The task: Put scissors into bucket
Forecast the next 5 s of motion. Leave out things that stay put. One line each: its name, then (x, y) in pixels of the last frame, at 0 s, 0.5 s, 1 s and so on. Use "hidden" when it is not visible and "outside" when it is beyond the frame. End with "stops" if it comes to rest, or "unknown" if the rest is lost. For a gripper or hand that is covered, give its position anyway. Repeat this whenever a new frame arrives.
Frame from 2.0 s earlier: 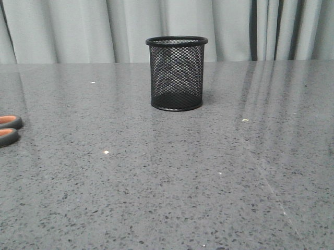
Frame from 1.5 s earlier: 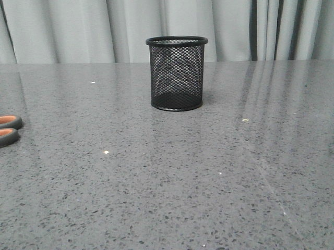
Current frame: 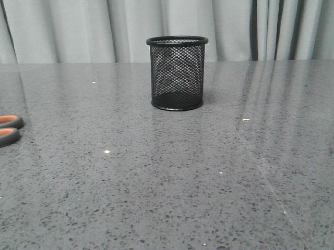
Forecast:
grey and orange scissors: (7, 130) (7, 130) (7, 130) (7, 130) (7, 130) (7, 130) (7, 130) (7, 130) (9, 129) (11, 125) (16, 22)

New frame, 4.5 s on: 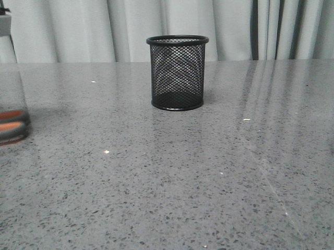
grey and orange scissors: (11, 125) (16, 22) hidden hidden hidden hidden hidden hidden hidden (208, 4) (215, 11)

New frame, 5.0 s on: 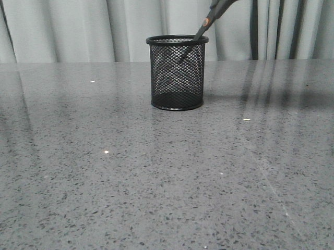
grey and orange scissors: (215, 11) (208, 19) (199, 25) (195, 35) (199, 39) stops

